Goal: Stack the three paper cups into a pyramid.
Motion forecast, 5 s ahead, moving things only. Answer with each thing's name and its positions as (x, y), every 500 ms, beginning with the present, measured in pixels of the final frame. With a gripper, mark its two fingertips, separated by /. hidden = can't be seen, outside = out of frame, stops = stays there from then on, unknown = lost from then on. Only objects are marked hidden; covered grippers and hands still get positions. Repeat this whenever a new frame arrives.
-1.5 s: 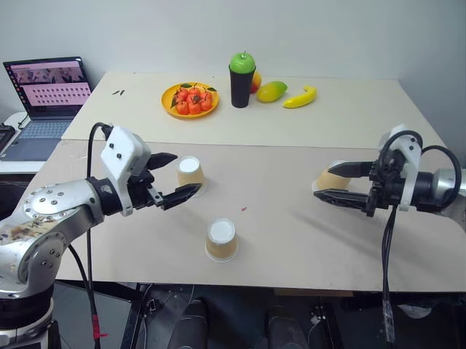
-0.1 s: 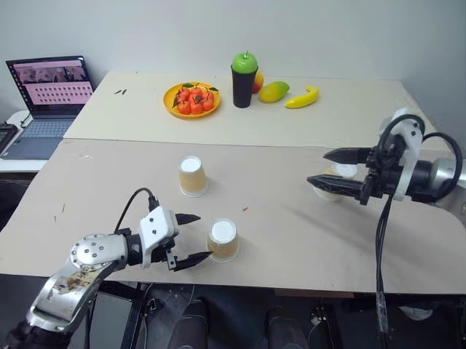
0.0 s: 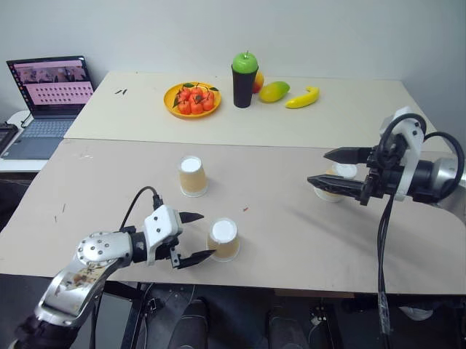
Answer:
tan paper cup: (223, 240) (227, 232) (231, 224) (242, 204) (268, 189) (285, 201) stops
left gripper: (204, 216)/(216, 250) (217, 209)/(227, 240) (230, 201)/(238, 229) (248, 182)/(254, 207) (277, 166)/(282, 191) (300, 181)/(301, 205) (293, 182)/(295, 211) (252, 153)/(262, 182) (211, 124)/(229, 152) (168, 148)/(193, 169) (161, 171)/(189, 184)
right gripper: (323, 156)/(307, 179) (327, 155)/(309, 178) (331, 155)/(312, 178) (333, 154)/(313, 177) (331, 157)/(308, 180) (328, 156)/(305, 177) (331, 152)/(306, 174) (331, 159)/(312, 183) (332, 166)/(317, 192) (339, 168)/(329, 195) (339, 166)/(332, 195)

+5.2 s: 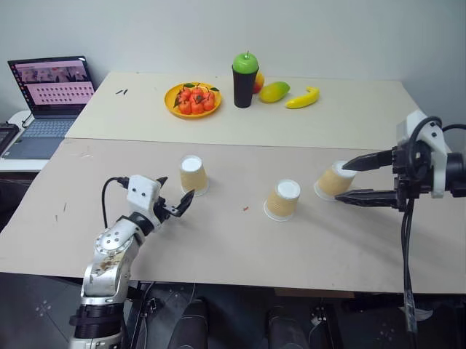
tan paper cup: (192, 176) (196, 182) (201, 189) (211, 196) (243, 204) (251, 201) stops
left gripper: (168, 177)/(194, 190) (180, 175)/(203, 191) (192, 174)/(211, 193) (210, 175)/(225, 197) (244, 183)/(257, 207) (254, 181)/(265, 205) (259, 179)/(269, 206) (261, 163)/(272, 194) (249, 132)/(264, 164) (227, 125)/(242, 157) (214, 138)/(228, 169)
right gripper: (341, 167)/(334, 197) (343, 166)/(334, 196) (345, 165)/(335, 195) (347, 164)/(336, 194) (353, 164)/(340, 193) (363, 165)/(348, 194) (366, 157)/(350, 188) (365, 152)/(348, 184) (361, 161)/(341, 185) (361, 170)/(334, 183) (352, 164)/(327, 176)

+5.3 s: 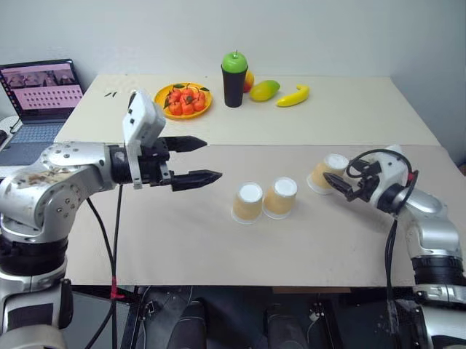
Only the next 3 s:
tan paper cup: (327, 174) (326, 174) (322, 140) (297, 145) (275, 170) (271, 173) (274, 175)
left gripper: (208, 143)/(223, 174) (198, 150)/(215, 180) (201, 157)/(217, 186) (206, 161)/(221, 190) stops
right gripper: (348, 161)/(323, 173) (336, 158)/(313, 167) (333, 114)/(307, 136) (303, 114)/(283, 143) (277, 140)/(260, 170) (268, 145)/(256, 171) (270, 144)/(258, 170)

